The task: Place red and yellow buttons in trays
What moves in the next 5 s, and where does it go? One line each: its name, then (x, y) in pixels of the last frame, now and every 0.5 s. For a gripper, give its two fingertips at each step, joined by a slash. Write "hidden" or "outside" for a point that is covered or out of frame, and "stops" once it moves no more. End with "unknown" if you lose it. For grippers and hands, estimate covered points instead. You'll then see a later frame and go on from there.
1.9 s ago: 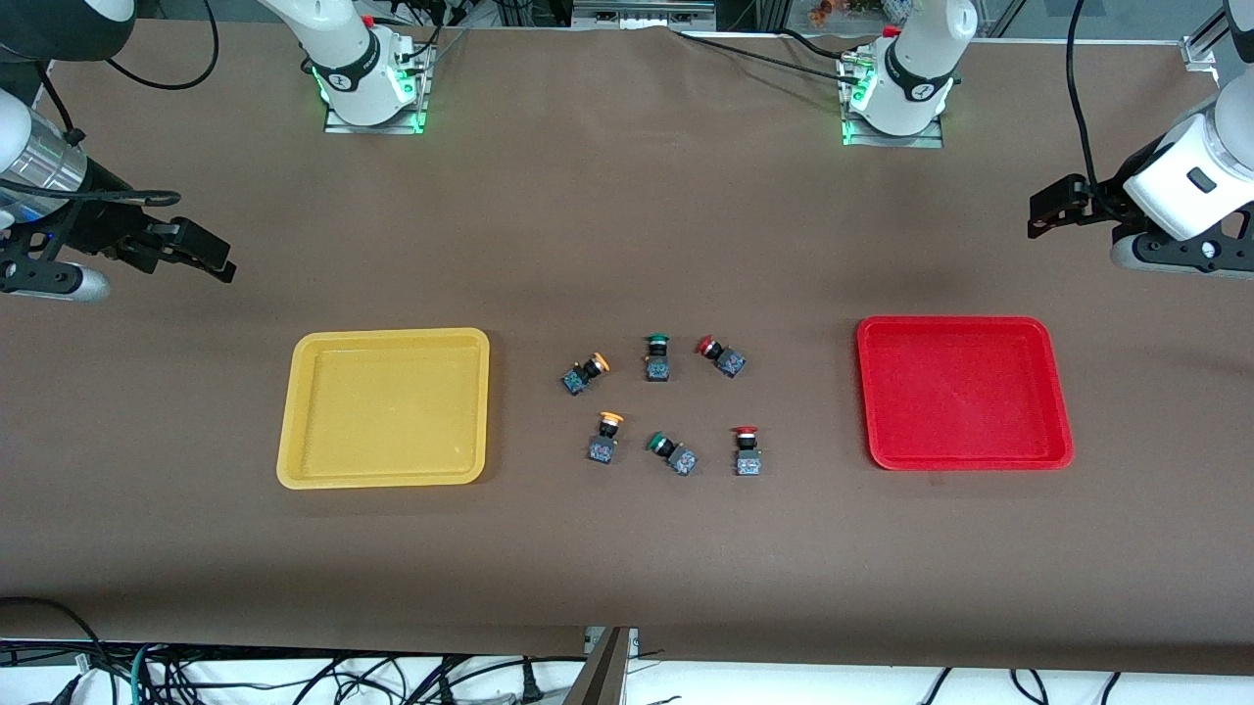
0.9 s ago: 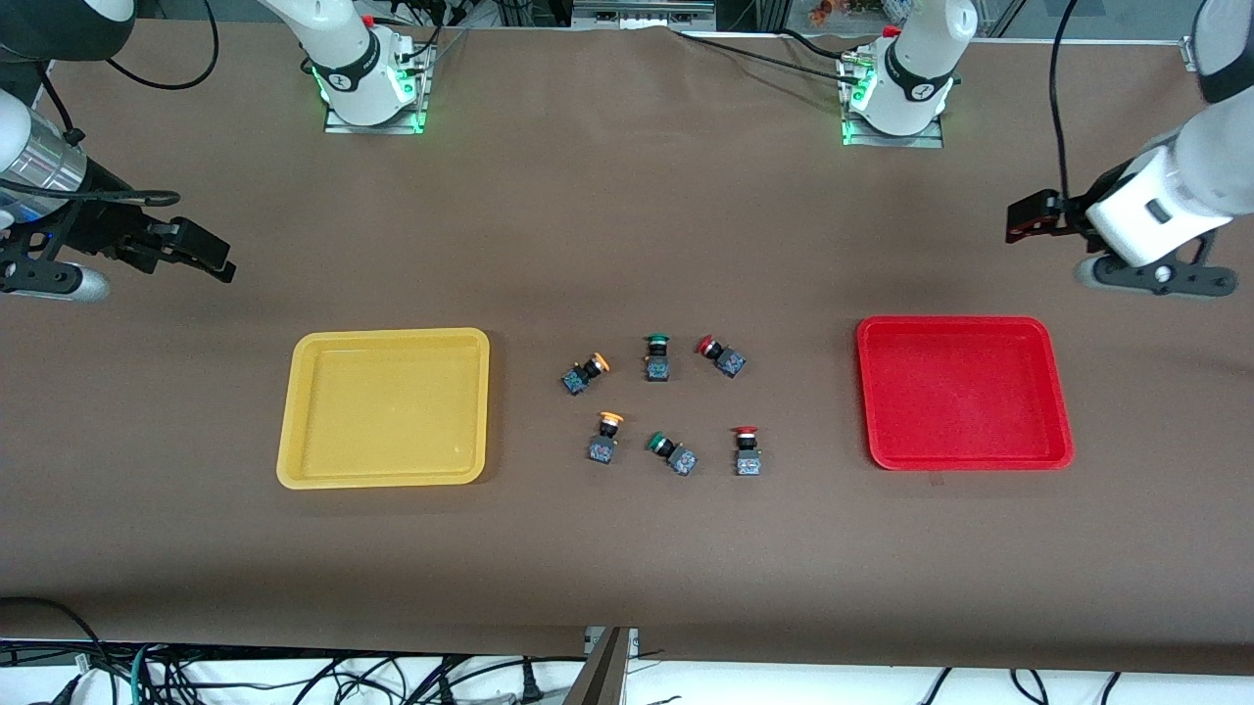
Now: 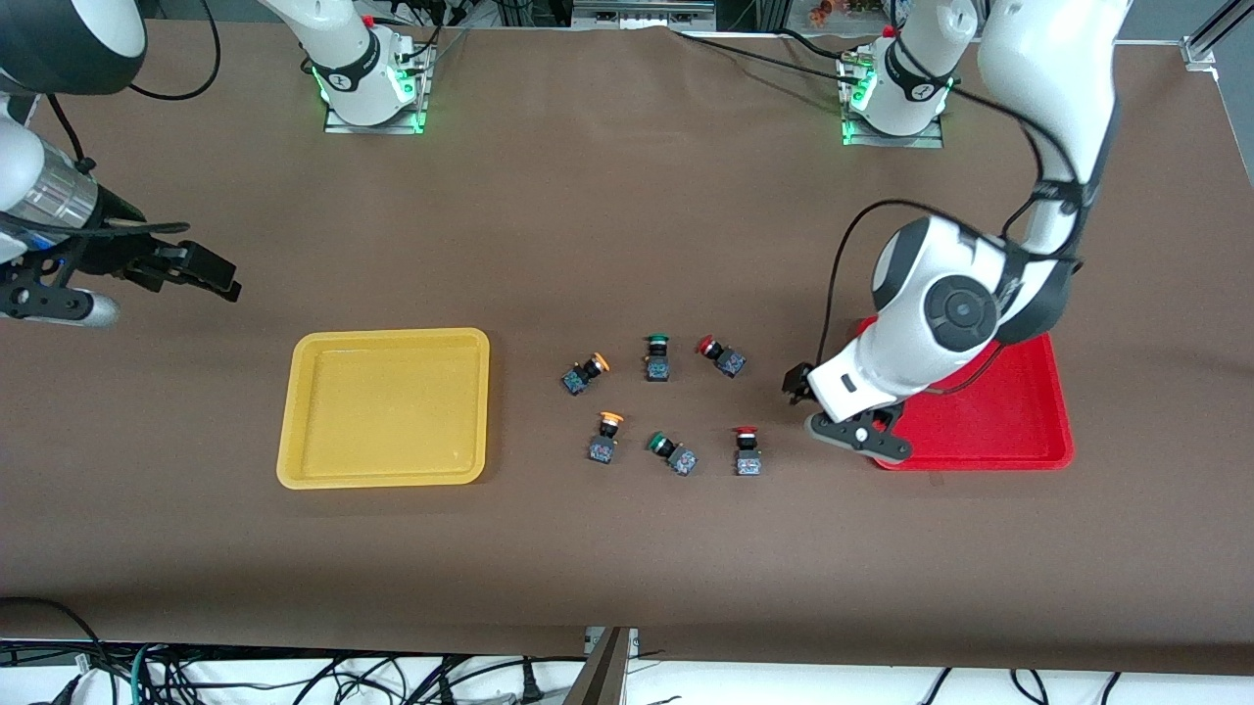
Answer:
red push button: (747, 450) (747, 450) (747, 450) hidden hidden hidden hidden hidden (915, 378) stops
yellow push button: (584, 372) (584, 372) (584, 372) (584, 372) (584, 372) (581, 372) (523, 377) (433, 381) (410, 379) stops
robot's left gripper: (798, 397)/(855, 415) (737, 440)/(787, 459) (721, 436)/(769, 455) (726, 439)/(761, 454) (746, 434)/(768, 444) (856, 386)/(880, 399) (918, 370)/(942, 382) (905, 367)/(940, 384) (832, 354)/(886, 372) (742, 368)/(794, 359) (714, 374)/(757, 350)
robot's right gripper: (164, 285)/(233, 294) (232, 316)/(298, 321) (331, 339)/(390, 347) (483, 360)/(525, 389) (563, 349)/(597, 382) (565, 357)/(594, 386) (560, 373)/(575, 388) (416, 382)/(436, 392) (392, 370)/(419, 382) (403, 384)/(447, 410) (537, 422)/(580, 445)

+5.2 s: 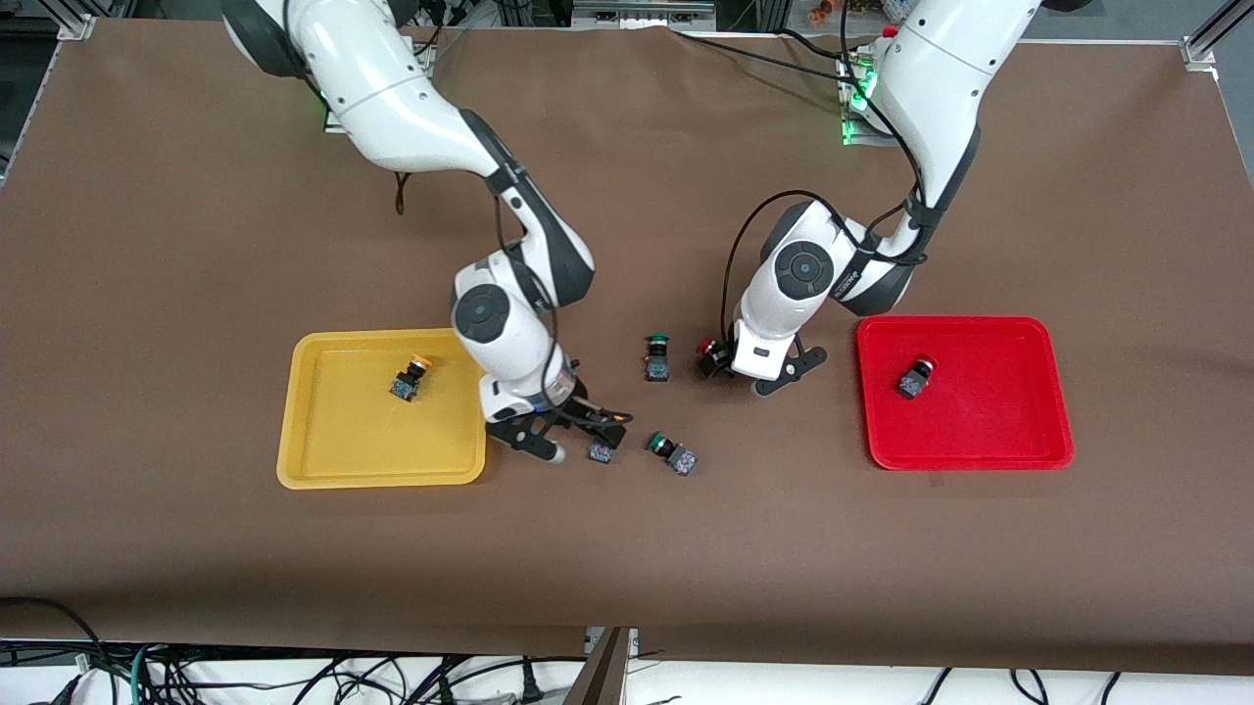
red push button: (721, 356) (721, 356) (725, 356) (735, 354) hidden hidden hidden (982, 429) stops
yellow push button: (605, 437) (605, 437) (594, 439) (538, 433) (458, 404) (453, 390) stops
robot's left gripper: (712, 371)/(753, 347) (707, 371)/(744, 350) (716, 368)/(734, 357) (760, 365)/(782, 356) (893, 362)/(919, 365) (991, 385)/(1015, 398) (981, 415)/(1003, 435) (997, 382)/(1046, 425) (1021, 314)/(1093, 350) (1038, 311)/(1117, 333) (1068, 285)/(1144, 280)
robot's right gripper: (571, 425)/(615, 444) (590, 427)/(632, 440) (592, 436)/(612, 443) (532, 435)/(554, 442) (449, 395)/(471, 401) (436, 380)/(473, 391) (388, 355)/(441, 370) (288, 275)/(350, 280) (196, 221)/(267, 222) (165, 221)/(241, 223) (149, 228)/(227, 231)

